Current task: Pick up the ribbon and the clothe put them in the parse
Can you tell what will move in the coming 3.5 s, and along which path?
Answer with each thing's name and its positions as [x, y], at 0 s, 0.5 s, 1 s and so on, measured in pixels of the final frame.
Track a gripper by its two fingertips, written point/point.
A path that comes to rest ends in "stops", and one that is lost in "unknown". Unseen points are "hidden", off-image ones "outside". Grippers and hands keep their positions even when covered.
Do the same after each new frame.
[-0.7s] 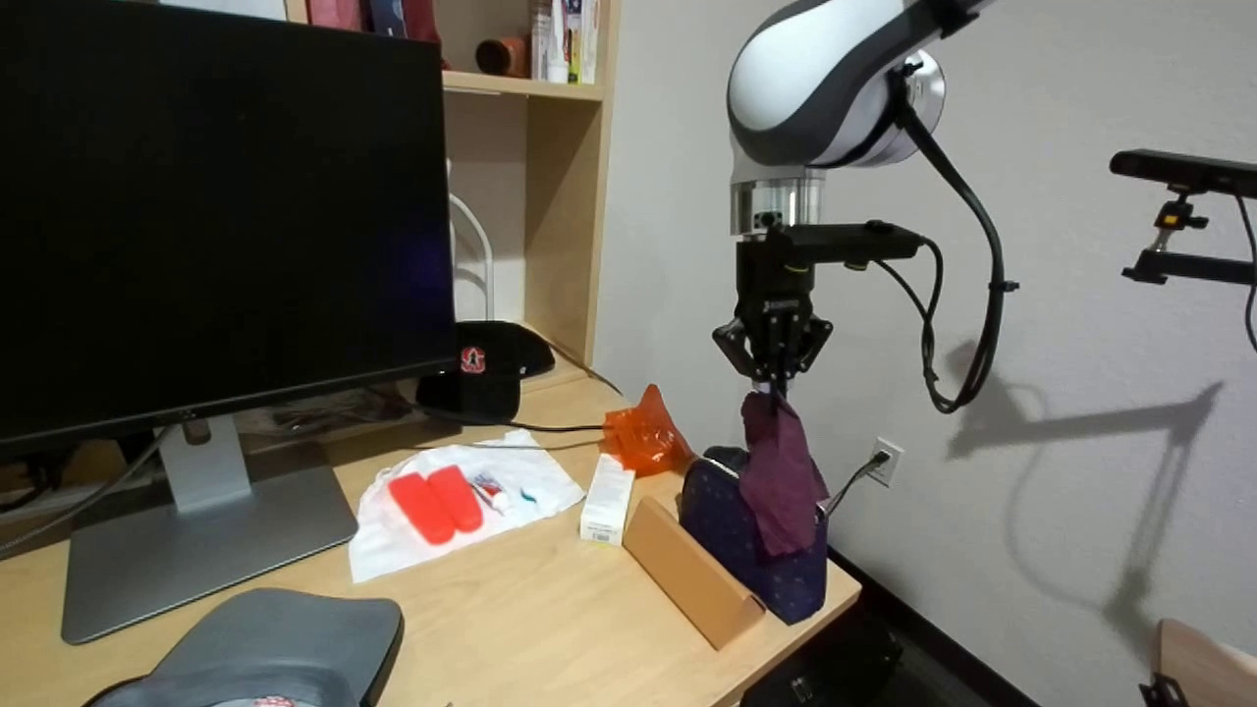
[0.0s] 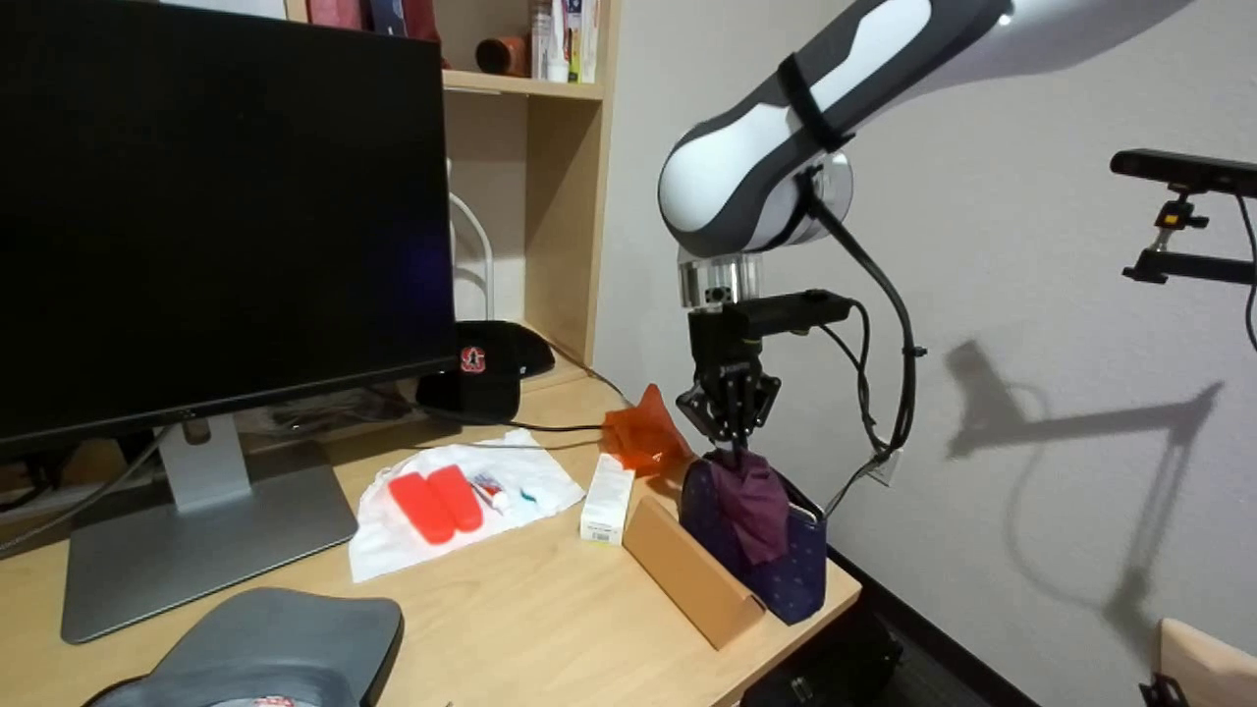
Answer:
gripper: [741, 467]/[735, 469] [746, 499]/[741, 501] [748, 480]/[718, 492] [738, 455]/[710, 465] [728, 448]/[725, 450] [753, 457]/[749, 460] [741, 459]/[720, 474] [733, 455]/[696, 484]

